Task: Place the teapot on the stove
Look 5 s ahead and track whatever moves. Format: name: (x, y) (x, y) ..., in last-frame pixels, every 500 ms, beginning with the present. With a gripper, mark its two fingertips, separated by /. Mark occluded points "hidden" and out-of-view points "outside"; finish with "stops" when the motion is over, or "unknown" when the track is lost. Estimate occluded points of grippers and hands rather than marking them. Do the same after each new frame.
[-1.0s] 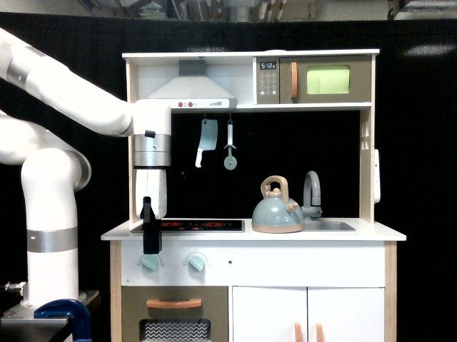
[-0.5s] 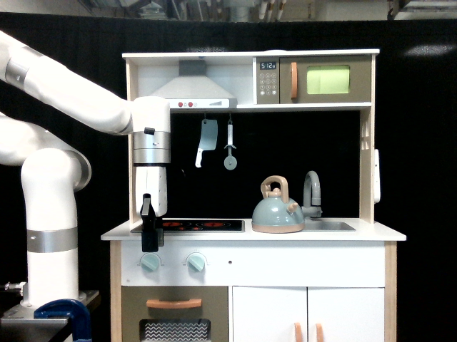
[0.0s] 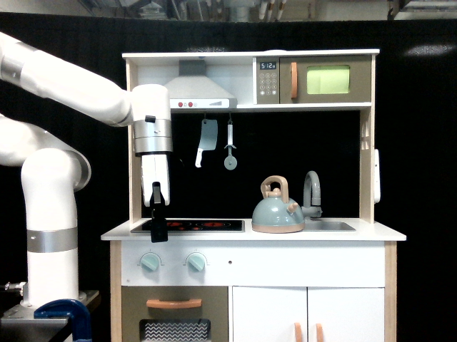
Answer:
blue-gray toy teapot: (278, 210) (278, 210) (278, 210) (278, 210) (278, 210) (278, 210) (278, 210) (278, 210) (277, 210) (277, 210) (260, 201)
gripper: (167, 237)/(166, 242) (228, 197)/(255, 198) (257, 189)/(297, 189) (273, 189)/(313, 192) (276, 188)/(315, 192) (275, 185)/(312, 189) (271, 183)/(306, 187) (268, 183)/(302, 187) (279, 189)/(286, 190) (280, 190)/(280, 190) (262, 182)/(262, 182)

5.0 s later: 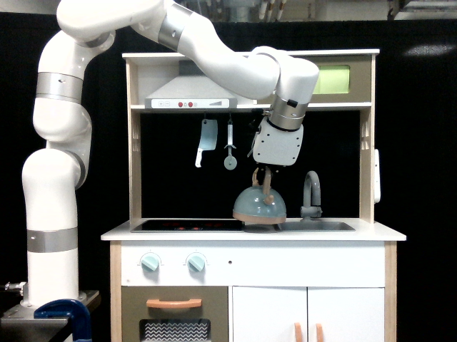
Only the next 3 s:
blue-gray toy teapot: (260, 201) (214, 197) (179, 199) (171, 206) stops
gripper: (262, 182)/(262, 182) (219, 179)/(219, 179) (185, 184)/(185, 184) (162, 184)/(188, 186) (160, 180)/(193, 183) (159, 163)/(193, 167) (170, 151)/(205, 155)

